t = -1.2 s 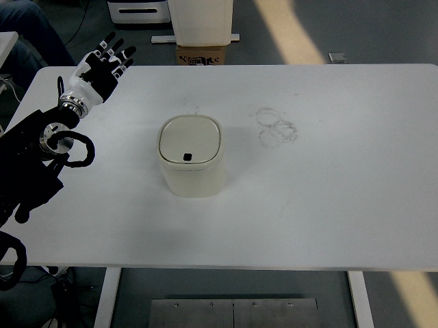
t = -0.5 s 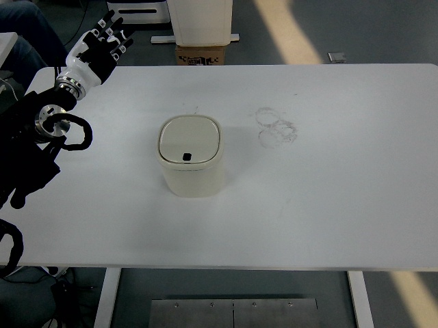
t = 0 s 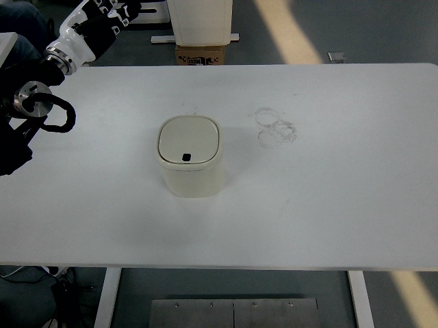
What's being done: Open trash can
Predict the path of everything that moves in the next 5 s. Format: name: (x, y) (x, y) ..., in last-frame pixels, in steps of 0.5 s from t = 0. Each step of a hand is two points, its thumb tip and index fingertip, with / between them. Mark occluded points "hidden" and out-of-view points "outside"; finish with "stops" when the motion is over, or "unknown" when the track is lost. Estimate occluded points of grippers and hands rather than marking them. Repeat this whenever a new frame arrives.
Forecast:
black and white robot hand: (139, 6)/(122, 0) (163, 6)/(158, 0) (163, 53)/(166, 40) (160, 111)/(168, 90) (156, 169)/(170, 139) (156, 180)/(170, 150) (156, 180)/(169, 150) (157, 180)/(168, 150) (168, 182)/(180, 152) (176, 165)/(188, 134) (181, 160)/(193, 129)

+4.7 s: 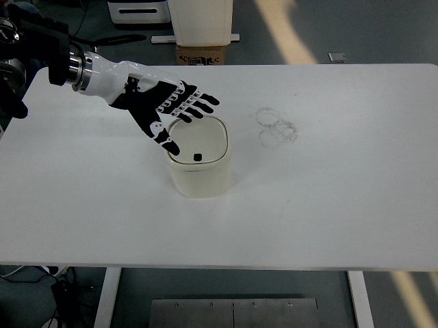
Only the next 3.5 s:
small cream trash can: (198, 156) (198, 156) (198, 156) (198, 156) (198, 150) (198, 146) stops
black and white robot hand: (178, 154)/(191, 122) (182, 165)/(194, 133) (187, 175)/(198, 145) (188, 182)/(199, 153) (192, 142)/(202, 111) (177, 100)/(180, 73) (149, 74)/(143, 53) (120, 49)/(106, 34)

